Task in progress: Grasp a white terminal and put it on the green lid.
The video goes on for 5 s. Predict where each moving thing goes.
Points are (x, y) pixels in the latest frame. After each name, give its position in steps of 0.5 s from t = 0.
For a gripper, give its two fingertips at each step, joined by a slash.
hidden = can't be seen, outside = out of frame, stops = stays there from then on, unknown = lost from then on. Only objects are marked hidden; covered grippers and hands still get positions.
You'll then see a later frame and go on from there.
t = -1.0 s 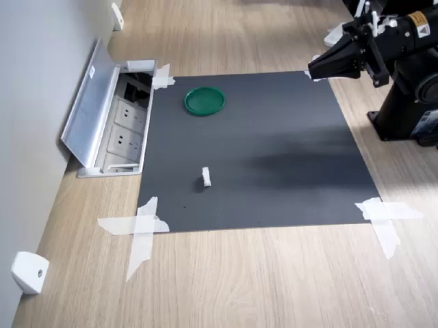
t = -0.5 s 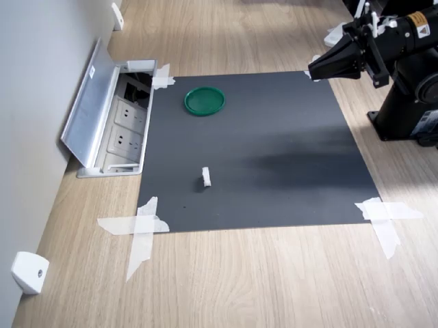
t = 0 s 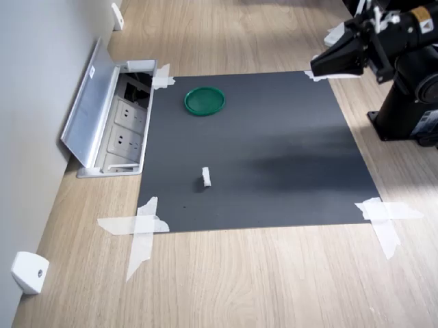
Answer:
black robot gripper: (311, 66)/(313, 70) (311, 61)/(313, 66) (280, 67)/(291, 78) (249, 72)/(269, 90) (223, 81)/(246, 101) (205, 104)/(225, 126) (197, 131)/(214, 156) (202, 144)/(209, 170) (205, 156)/(208, 181) (207, 167)/(211, 189) (205, 170)/(209, 188)

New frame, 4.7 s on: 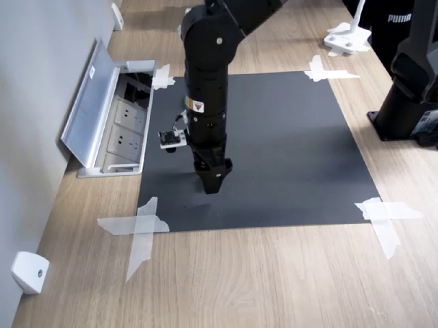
black robot gripper: (207, 172)/(211, 192) (203, 168)/(208, 185) (199, 165)/(204, 178) (197, 120)/(203, 131) (199, 67)/(206, 75) (207, 85)/(215, 95) (201, 92)/(211, 103) outside outside outside (321, 43)/(323, 47)

